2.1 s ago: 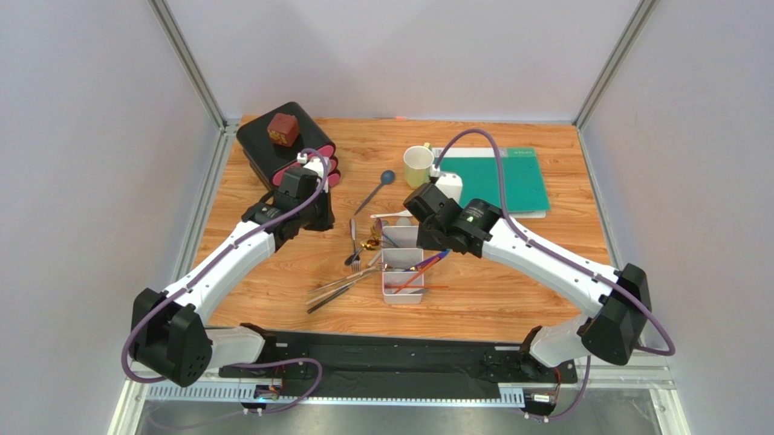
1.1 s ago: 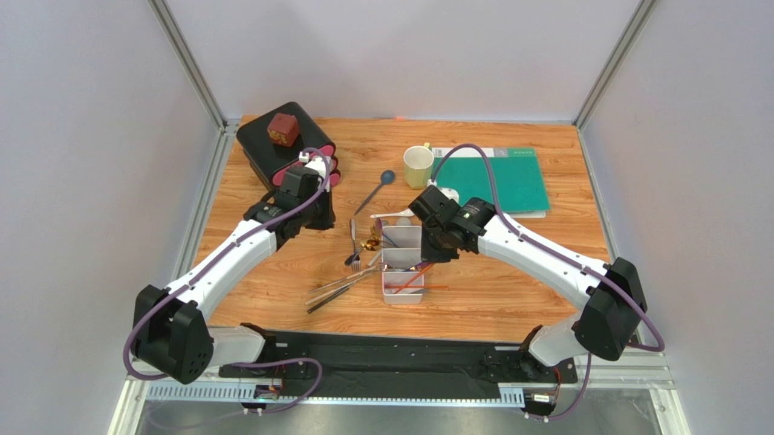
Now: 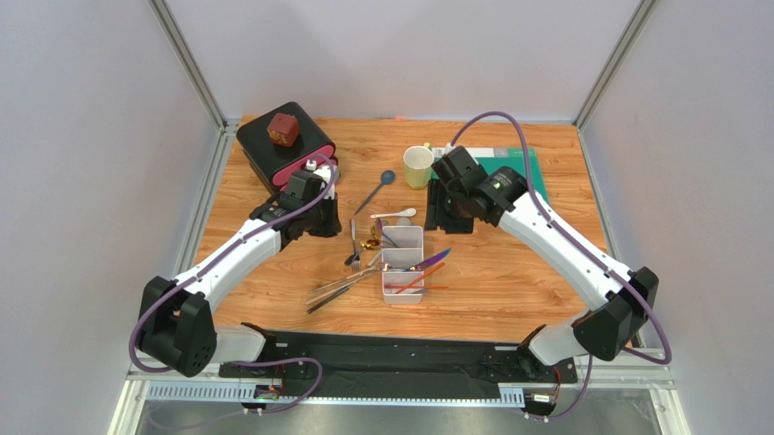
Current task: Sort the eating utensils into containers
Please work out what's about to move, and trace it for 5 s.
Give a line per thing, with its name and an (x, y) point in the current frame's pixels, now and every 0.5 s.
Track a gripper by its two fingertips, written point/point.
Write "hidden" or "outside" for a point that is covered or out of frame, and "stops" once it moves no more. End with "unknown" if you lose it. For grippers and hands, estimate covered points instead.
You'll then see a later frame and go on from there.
white divided utensil caddy: (403, 265) (403, 265) (403, 263) (416, 257) (428, 253) (436, 251) stops
iridescent purple knife: (421, 262) (421, 262) (422, 260) (435, 255) (447, 252) (456, 251) stops
orange plastic knife: (418, 277) (418, 277) (420, 276) (432, 269) (444, 265) (452, 264) stops
robot's left gripper: (339, 228)/(340, 228) (339, 229)/(340, 229) (338, 230)/(339, 230) (338, 231)/(340, 231) (338, 232)/(340, 232) (342, 233)/(343, 233) (351, 225)/(353, 226) (364, 235)/(366, 236) (387, 222)/(389, 223) (391, 235)/(394, 236) (392, 235)/(395, 237)
robot's right gripper: (427, 229)/(446, 231) (420, 235)/(432, 235) (424, 234)/(424, 234) (439, 231)/(439, 231) (449, 224)/(449, 224) (462, 225)/(462, 225) (454, 217)/(461, 218) (449, 209)/(458, 210) (473, 211)/(481, 213) (486, 226)/(492, 228) (486, 228)/(492, 230)

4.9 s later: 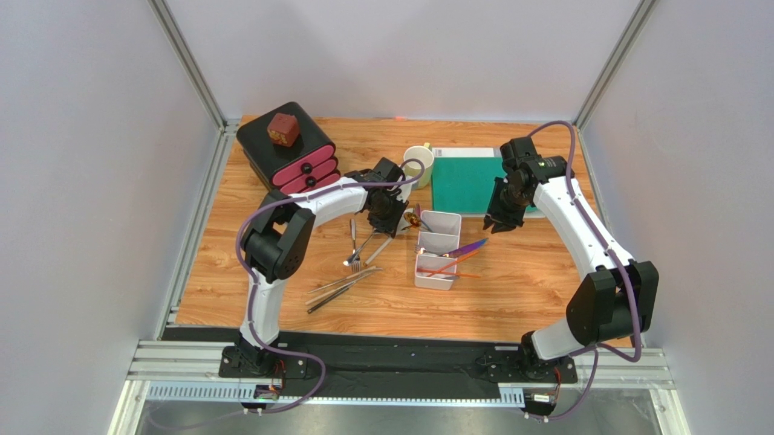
silver spoon: (365, 243) (365, 243) (365, 243) (365, 243) (365, 243) (365, 243) (367, 244) (369, 244) (367, 243) (369, 243) (366, 225)
robot's left gripper: (391, 235)/(395, 237) (396, 236)/(396, 236) (392, 249)/(392, 249) (373, 233)/(377, 234) (368, 225)/(372, 227) (372, 234)/(375, 236) (374, 239)/(377, 240) (374, 239)/(377, 240) (369, 234)/(372, 235) (373, 238)/(374, 239) (370, 223)/(370, 223)

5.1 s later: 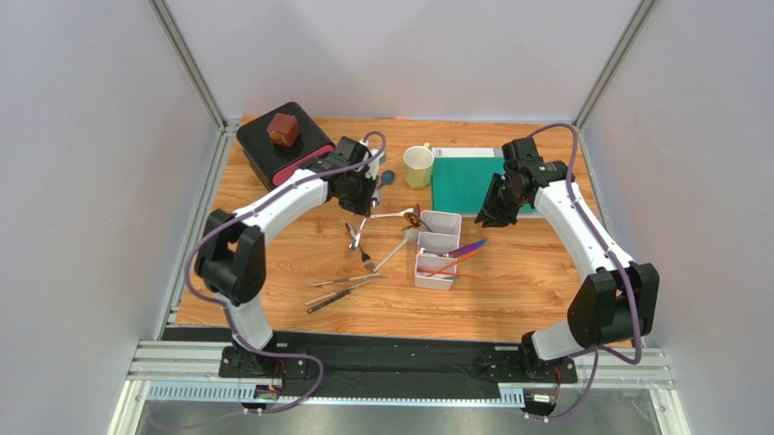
silver spoon: (365, 221) (381, 165) (427, 167) (439, 181) (439, 186) (440, 191) (440, 196) (439, 198) (440, 203) (442, 206) (445, 209)
robot's left gripper: (369, 214)/(369, 214) (378, 157)/(378, 157) (437, 165)/(437, 165) (443, 174)/(443, 174) (443, 181)/(443, 181) (444, 186)/(444, 186) (443, 189)/(443, 189) (443, 194)/(443, 194) (442, 199)/(442, 199) stops
robot's right gripper: (478, 221)/(483, 224) (474, 192)/(482, 197) (457, 158)/(465, 164) (452, 155)/(460, 161) (446, 163)/(456, 171) (440, 163)/(449, 170) (438, 165)/(447, 172) (437, 166)/(447, 172) (440, 171)/(442, 172) (442, 178)/(442, 178) (443, 181)/(443, 181)

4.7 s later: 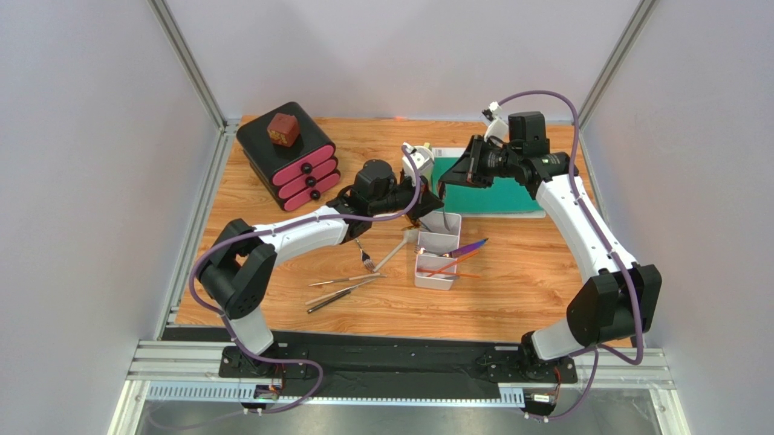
silver spoon: (443, 207) (446, 210) (439, 214) (430, 218) (424, 221) stops
robot's left gripper: (444, 203)/(444, 203) (443, 204)/(444, 205) (423, 178)/(425, 180) (390, 174)/(394, 176) (365, 215)/(369, 217) (356, 241)/(363, 243) (355, 244)/(362, 245) (358, 241)/(363, 242) (364, 240)/(367, 240) (367, 241)/(367, 241) (356, 251)/(356, 251)
robot's right gripper: (443, 180)/(443, 180) (443, 185)/(443, 185) (440, 193)/(440, 193) (423, 207)/(424, 208) (418, 208)/(422, 210) (433, 181)/(437, 183) (448, 182)/(452, 184) (453, 184)/(456, 186) stops

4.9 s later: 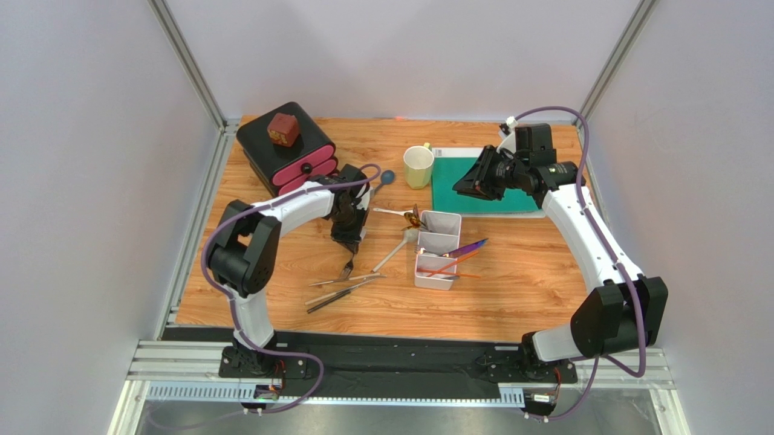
silver fork: (353, 256) (349, 234) (360, 197) (385, 205) (392, 213) (392, 212) (396, 210) (409, 196) (412, 161) (409, 152) (406, 161)
robot's left gripper: (356, 251)/(356, 251) (350, 233)/(350, 233) (367, 188)/(367, 188) (388, 201)/(388, 201) (398, 206)/(398, 206) (400, 207)/(400, 207) (399, 207)/(399, 207) (379, 176)/(383, 179) (390, 187)/(396, 186) (391, 157)/(397, 153) (389, 152)/(395, 147)
robot's right gripper: (455, 188)/(458, 190) (455, 188)/(459, 190) (450, 170)/(456, 174) (430, 181)/(438, 188) (408, 187)/(415, 194) (399, 193)/(406, 198) (400, 192)/(400, 192) (421, 182)/(421, 182) (430, 143)/(430, 143) (427, 140)/(427, 140) (423, 153)/(423, 153)

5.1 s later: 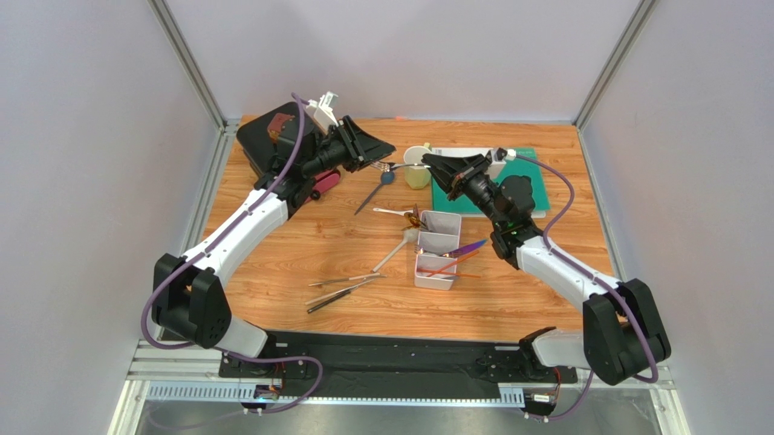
silver fork: (405, 166) (405, 166) (406, 165) (407, 157) (408, 152) (408, 152) (410, 160) (417, 179) (425, 213) (421, 233) (417, 236)
robot's left gripper: (390, 150)/(393, 147) (392, 151)/(397, 147) (393, 152)/(397, 148) (393, 153)/(397, 150) (393, 149)/(394, 149) (393, 149)/(393, 149) (401, 153)/(401, 153) (398, 158)/(398, 158) (414, 197)/(414, 197) (408, 220)/(408, 220) (410, 213)/(410, 213)
robot's right gripper: (425, 156)/(425, 156) (427, 157)/(427, 157) (428, 157)/(428, 157) (423, 148)/(423, 148) (423, 144)/(423, 144) (423, 144)/(423, 145) (422, 150)/(421, 156) (439, 163)/(440, 172) (471, 182)/(475, 191) (478, 186)/(482, 194) (484, 188)/(488, 196)

